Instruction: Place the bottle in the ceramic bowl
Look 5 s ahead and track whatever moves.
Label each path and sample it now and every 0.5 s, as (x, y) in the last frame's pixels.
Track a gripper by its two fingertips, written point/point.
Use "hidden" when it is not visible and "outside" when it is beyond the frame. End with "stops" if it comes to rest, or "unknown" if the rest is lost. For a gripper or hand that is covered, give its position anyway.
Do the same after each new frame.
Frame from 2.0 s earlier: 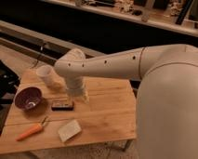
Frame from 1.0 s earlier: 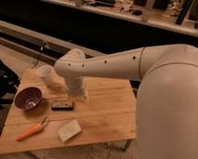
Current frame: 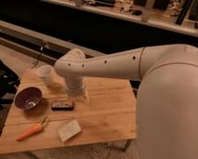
robot's right gripper: (69, 104)/(89, 102) (69, 104)/(89, 102) (70, 105)/(89, 102) (69, 107)/(87, 102) (67, 104)/(85, 99) (64, 101)/(82, 94) (60, 96)/(78, 87) (60, 90)/(77, 81) (59, 86)/(75, 78) stops

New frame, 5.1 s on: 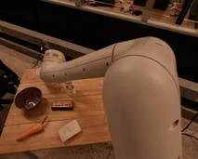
small white labeled bottle: (70, 87) (70, 87) (70, 87) (70, 87) (69, 86) (64, 84) (55, 81) (48, 82) (41, 84) (36, 86) (33, 90)
robot's right gripper: (59, 85)/(76, 77) (59, 85)/(76, 77) (59, 85)/(76, 77) (61, 83)/(75, 76) (64, 80)/(67, 78) (61, 76)/(62, 76) (52, 73)/(53, 72) (44, 75)/(45, 74) (36, 78)/(37, 77) (30, 79)/(31, 78) (25, 82)/(26, 81)

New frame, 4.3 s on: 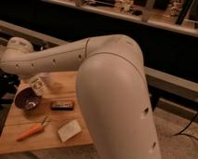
small white labeled bottle: (37, 85) (34, 88) (31, 92) (30, 94) (30, 96) stops
robot's right gripper: (32, 78)/(33, 77) (26, 81)/(28, 80) (24, 84)/(25, 83) (25, 87)/(26, 86) (25, 90)/(27, 88) (25, 90)/(27, 88) (25, 90)/(27, 88) (25, 90)/(27, 88) (24, 90)/(27, 87) (22, 92)/(28, 86) (22, 92)/(29, 86)

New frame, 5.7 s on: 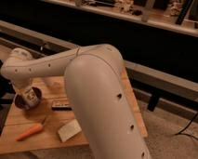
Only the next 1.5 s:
robot's right gripper: (20, 94)/(30, 84) (16, 97)/(34, 80) (16, 95)/(34, 78) (15, 92)/(33, 75)

